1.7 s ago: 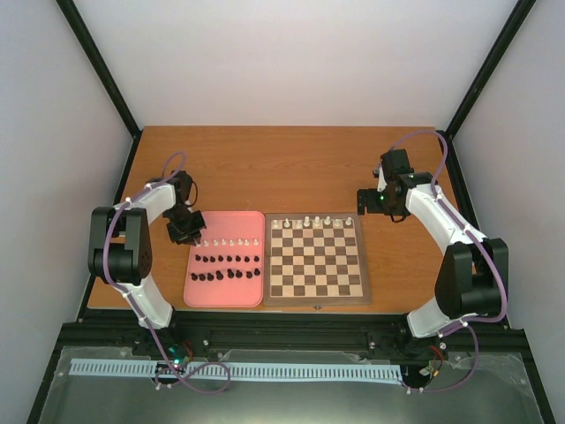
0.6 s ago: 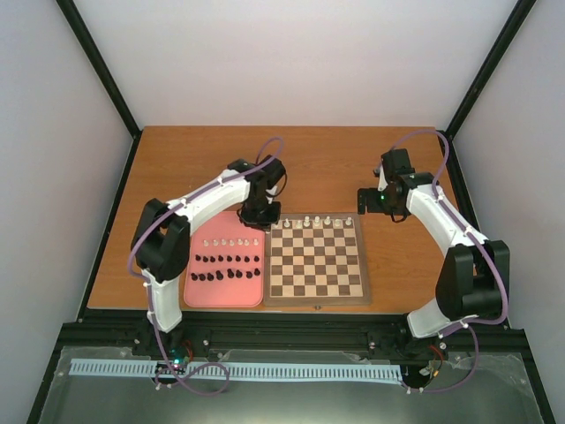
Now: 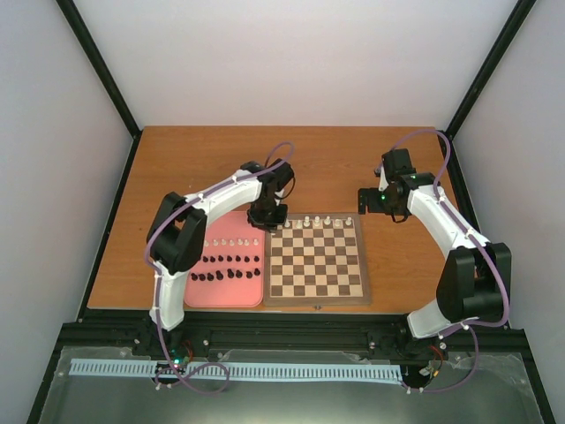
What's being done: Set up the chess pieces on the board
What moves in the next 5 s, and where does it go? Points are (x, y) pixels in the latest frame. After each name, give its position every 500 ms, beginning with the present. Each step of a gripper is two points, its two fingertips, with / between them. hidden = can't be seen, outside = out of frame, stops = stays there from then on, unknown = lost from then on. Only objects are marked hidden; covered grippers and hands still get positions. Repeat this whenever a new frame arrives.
white pawn: (206, 243) hidden hidden hidden (206, 243) (206, 243) (206, 243) (206, 243) (206, 243) (206, 242) (210, 229)
robot's left gripper: (273, 232)/(275, 232) (277, 230)/(279, 231) (276, 232)/(278, 232) (275, 232)/(280, 232) (271, 228)/(281, 229) (223, 223)/(236, 221) (199, 240)/(212, 234) (202, 240)/(212, 235) (203, 245)/(211, 242) (206, 244)/(208, 243) (204, 234)/(206, 234)

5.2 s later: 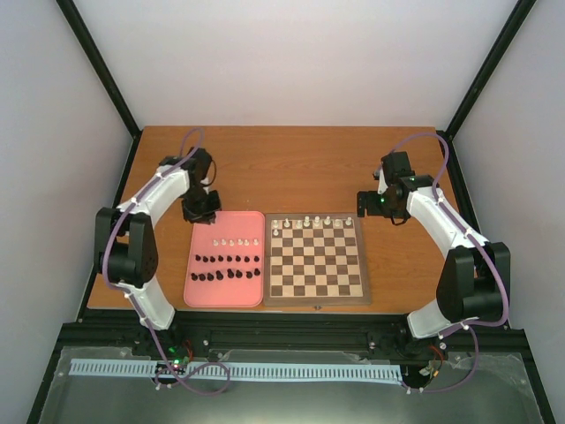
white pawn: (212, 222) hidden hidden hidden (287, 233) stops
robot's left gripper: (213, 222)/(215, 222) (280, 220)/(282, 220) (285, 231)/(287, 231) (286, 232)/(288, 232) (284, 233)/(285, 234) (284, 233)/(285, 234) (285, 233)/(288, 234) (284, 233)/(289, 234) (289, 217)/(297, 219) (205, 213)/(223, 209) (209, 237)/(220, 230)

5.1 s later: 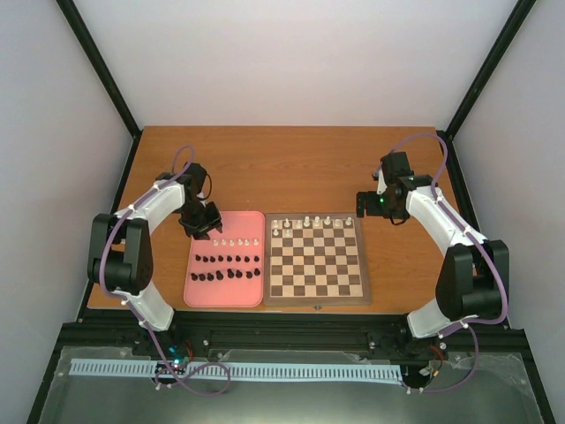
white pawn: (215, 242) (215, 242) (215, 242) (214, 236) hidden hidden hidden hidden (298, 231) stops
robot's left gripper: (210, 237)/(221, 231) (211, 245)/(221, 239) (214, 244)/(219, 241) (214, 237)/(215, 236) (269, 218)/(270, 218) (293, 234)/(294, 234) (293, 233)/(295, 233) (296, 232)/(298, 233) stops

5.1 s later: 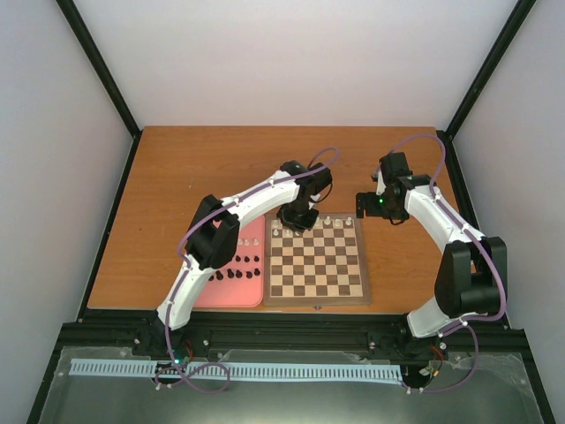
robot's left gripper: (296, 231)/(301, 233) (296, 214)/(304, 217) (230, 198)/(249, 197) (215, 239)/(225, 236) (222, 241)/(229, 238) (223, 242)/(228, 239) (224, 242)/(226, 241) (225, 223)/(226, 223) (291, 221)/(292, 222) (302, 230)/(304, 231) (304, 235)/(306, 236)

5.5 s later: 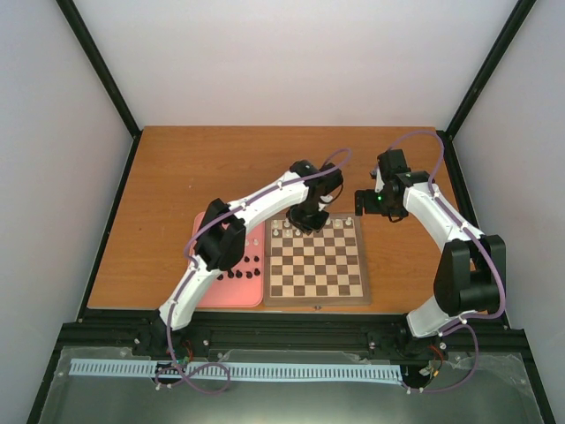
robot's left gripper: (307, 233)/(309, 234) (307, 233)/(310, 235) (306, 232)/(310, 234) (309, 221)/(316, 225) (239, 166)/(272, 168) (157, 184)/(190, 170) (157, 202)/(184, 184) (161, 201)/(188, 182) stops
robot's right gripper: (356, 209)/(388, 211) (357, 209)/(388, 211) (357, 210)/(388, 211) (357, 210)/(388, 211) (355, 198)/(387, 199) (270, 188)/(300, 176) (244, 231)/(254, 222) (248, 244)/(256, 236) (251, 243)/(259, 235) (251, 243)/(258, 237) (254, 243)/(256, 241)

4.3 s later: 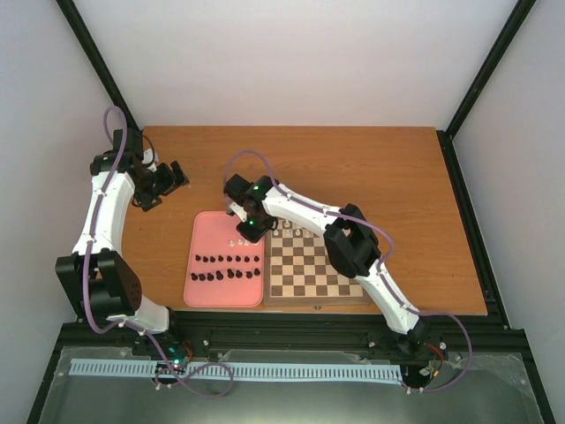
white pawn: (255, 242) hidden hidden hidden hidden hidden hidden hidden (318, 231) stops
robot's right gripper: (250, 241)/(257, 235) (253, 243)/(256, 240) (253, 238)/(254, 237) (270, 196)/(272, 196) (319, 223)/(320, 222) (317, 228)/(318, 228) (317, 231)/(319, 230) (319, 231)/(321, 230) (317, 231)/(320, 229) (314, 232)/(321, 229) (309, 217)/(320, 212)

